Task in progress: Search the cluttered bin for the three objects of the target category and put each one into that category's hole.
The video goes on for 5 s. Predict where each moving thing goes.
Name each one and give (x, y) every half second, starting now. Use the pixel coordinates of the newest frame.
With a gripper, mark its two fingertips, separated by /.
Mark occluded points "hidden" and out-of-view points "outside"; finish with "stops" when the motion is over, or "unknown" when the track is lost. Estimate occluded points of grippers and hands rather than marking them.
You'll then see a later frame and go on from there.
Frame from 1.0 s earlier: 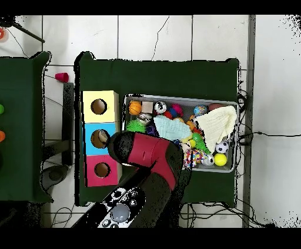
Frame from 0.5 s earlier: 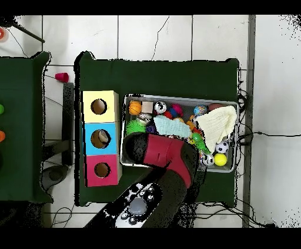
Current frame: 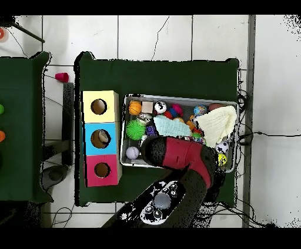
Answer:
gripper: (201, 151)/(201, 151) (201, 156)/(201, 158) (198, 150)/(202, 159) (192, 150)/(196, 159) (179, 145)/(183, 154) (170, 145)/(173, 154) (155, 143)/(159, 151) (146, 149)/(150, 158) (147, 156)/(151, 164) (150, 161)/(153, 169) (152, 159)/(155, 168)

